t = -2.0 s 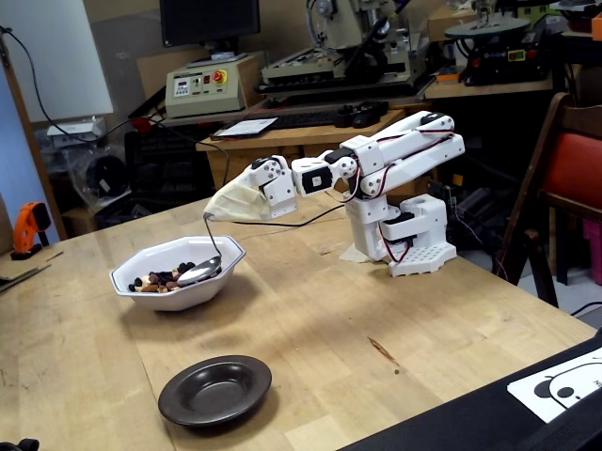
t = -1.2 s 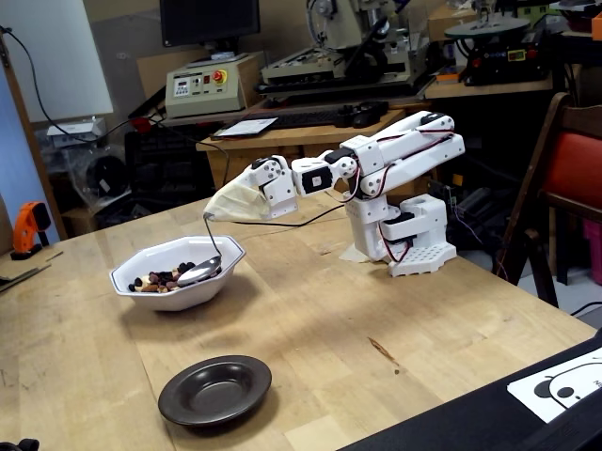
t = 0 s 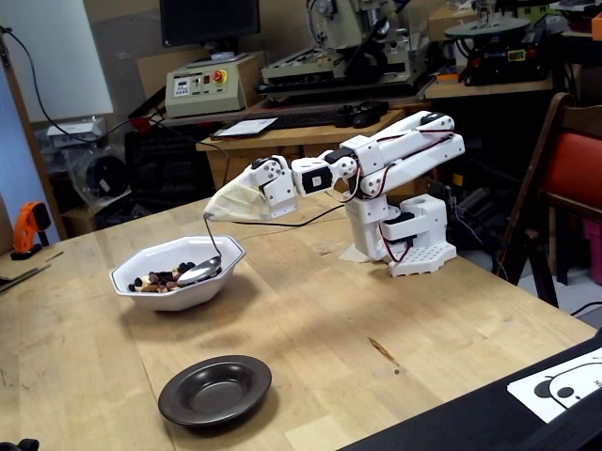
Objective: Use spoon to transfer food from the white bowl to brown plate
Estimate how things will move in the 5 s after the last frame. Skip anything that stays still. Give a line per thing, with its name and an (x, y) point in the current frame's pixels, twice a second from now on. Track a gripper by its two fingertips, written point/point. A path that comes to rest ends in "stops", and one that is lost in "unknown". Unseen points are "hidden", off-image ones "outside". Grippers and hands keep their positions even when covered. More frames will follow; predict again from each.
metal spoon: (204, 261) (204, 261) (204, 261) (204, 261) (204, 261) (199, 258) (174, 242) (153, 227) (154, 216) (154, 213) (167, 260)
white taped gripper: (205, 212)/(207, 218) (205, 212)/(207, 218) (205, 212)/(207, 218) (205, 212)/(207, 218) (205, 212)/(207, 218) (200, 209)/(202, 214) (176, 191)/(178, 197) (159, 176)/(161, 182) (170, 169)/(171, 174) (170, 167)/(171, 173) (171, 214)/(173, 220)

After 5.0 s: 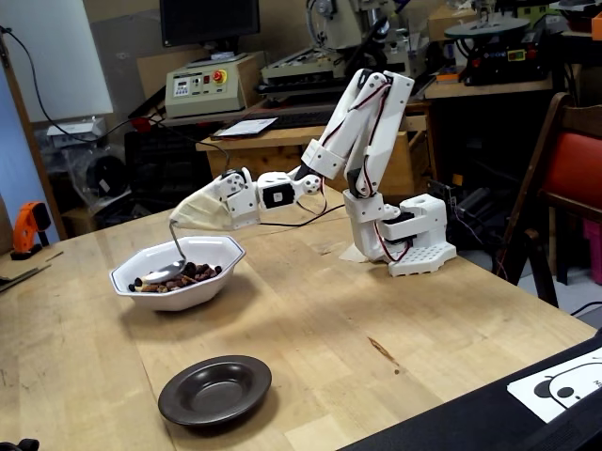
metal spoon: (168, 264) (167, 242) (179, 244) (189, 248) (189, 241) (182, 248) (181, 248) (187, 244) (190, 254) (192, 264) (193, 273)
white taped gripper: (171, 218)/(173, 224) (169, 200)/(171, 205) (177, 206)/(180, 212) (184, 215)/(187, 220) (186, 215)/(189, 220) (182, 222)/(185, 227) (182, 223)/(185, 227) (185, 220)/(188, 225) (189, 232)/(192, 236) (191, 242)/(195, 247) (192, 252)/(195, 258)

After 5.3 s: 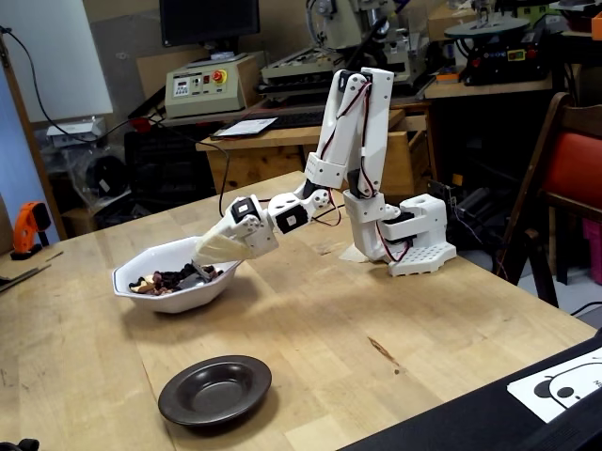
metal spoon: (194, 278) (194, 283) (189, 282) (179, 272) (163, 253) (163, 255) (162, 257) (160, 261) (156, 272) (180, 290) (204, 302)
portion of nuts and dried fruit: (179, 283) (180, 287) (180, 287) (174, 281) (156, 261) (157, 263) (156, 267) (154, 272) (150, 283) (175, 302) (201, 313)
white taped gripper: (193, 257)/(196, 263) (191, 256)/(194, 262) (187, 246)/(190, 252) (181, 231)/(183, 237) (175, 207)/(177, 212) (175, 209)/(177, 214) (175, 210)/(177, 215) (173, 212)/(175, 218) (164, 222)/(166, 227) (188, 234)/(190, 240) (214, 241)/(215, 246)

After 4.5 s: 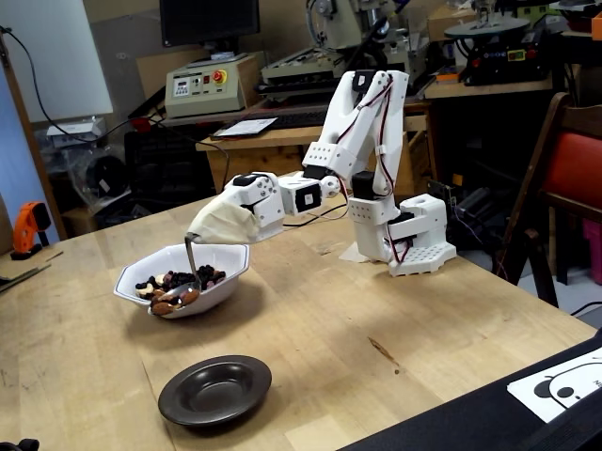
metal spoon: (180, 290) (204, 302) (215, 305) (222, 325) (225, 340) (218, 336) (209, 331) (200, 325) (202, 326) (206, 317) (192, 290)
portion of nuts and dried fruit: (175, 302) (201, 313) (214, 317) (219, 338) (222, 354) (214, 350) (209, 366) (212, 396) (216, 398) stops
white taped gripper: (188, 234)/(190, 240) (214, 241)/(215, 246) (225, 242)/(227, 248) (228, 266)/(231, 272) (231, 285)/(234, 290) (230, 284)/(232, 289) (228, 283)/(231, 288) (226, 282)/(229, 287) (226, 283)/(229, 287) (221, 264)/(224, 269) (206, 233)/(208, 239)

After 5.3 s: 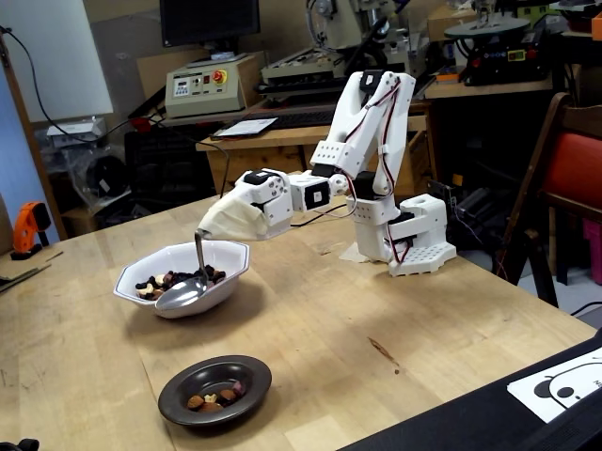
metal spoon: (186, 286) (188, 287) (189, 288) (196, 291) (201, 292) (200, 273) (203, 259) (212, 259) (211, 252) (207, 246) (207, 245)
white taped gripper: (198, 230)/(200, 236) (199, 231)/(201, 236) (199, 231)/(201, 237) (205, 237)/(207, 242) (204, 241)/(206, 246) (202, 222)/(205, 228) (207, 207)/(210, 212) (215, 206)/(217, 211) (217, 200)/(219, 206) stops

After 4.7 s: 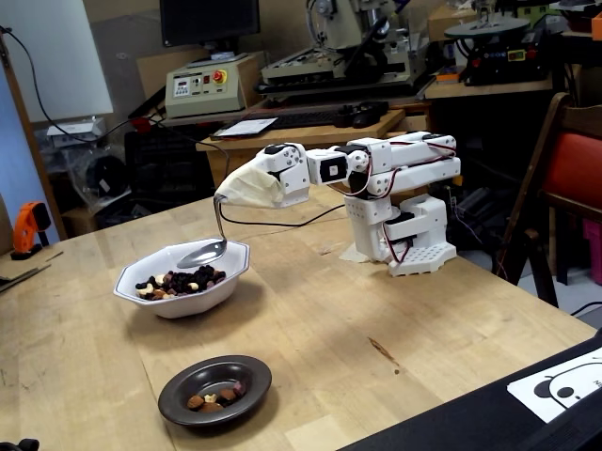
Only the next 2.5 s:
metal spoon: (207, 245) (207, 245) (230, 282) (238, 289) stops
white taped gripper: (216, 195)/(218, 201) (216, 195)/(218, 201) (228, 233)/(230, 239) (232, 242)/(235, 246) stops

